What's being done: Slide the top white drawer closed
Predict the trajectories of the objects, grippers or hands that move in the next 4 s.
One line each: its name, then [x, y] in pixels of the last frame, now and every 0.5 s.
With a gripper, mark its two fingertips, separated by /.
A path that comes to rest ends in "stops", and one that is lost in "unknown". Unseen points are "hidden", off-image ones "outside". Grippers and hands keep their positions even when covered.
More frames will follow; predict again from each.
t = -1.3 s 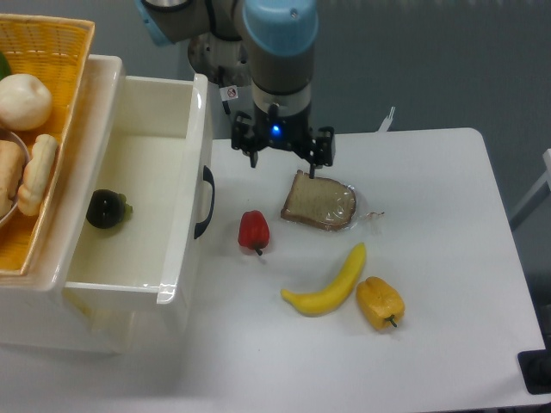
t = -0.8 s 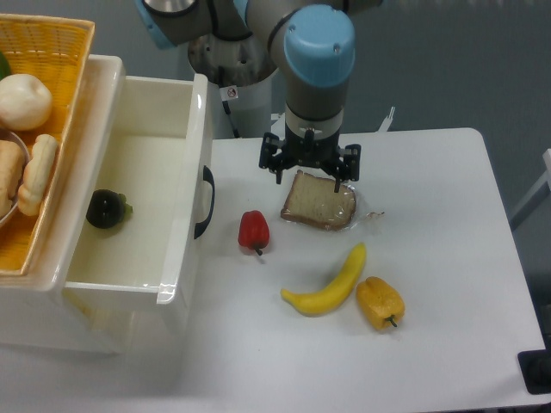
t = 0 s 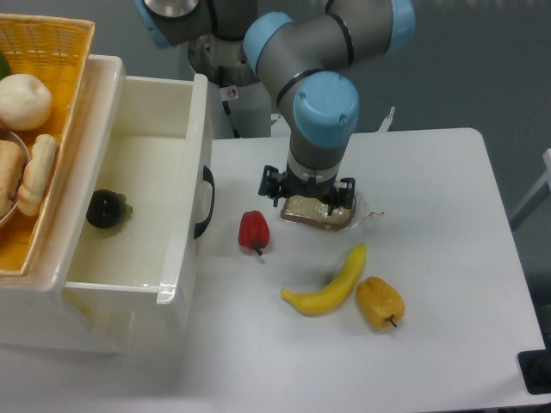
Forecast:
white drawer with black handle: [135, 191] [135, 191] [129, 191] [111, 191] [85, 189] [74, 189] [65, 188] stops
dark round mangosteen: [108, 209] [108, 209] [103, 209] [87, 208] hidden hidden hidden hidden hidden
gripper: [328, 208]/[278, 200] [296, 225]/[248, 218] [276, 229]/[228, 220] [256, 231]/[207, 219] [228, 228]/[180, 213] [209, 226]/[161, 210] [212, 227]/[163, 211] [306, 218]/[256, 205] [382, 192]/[335, 172]

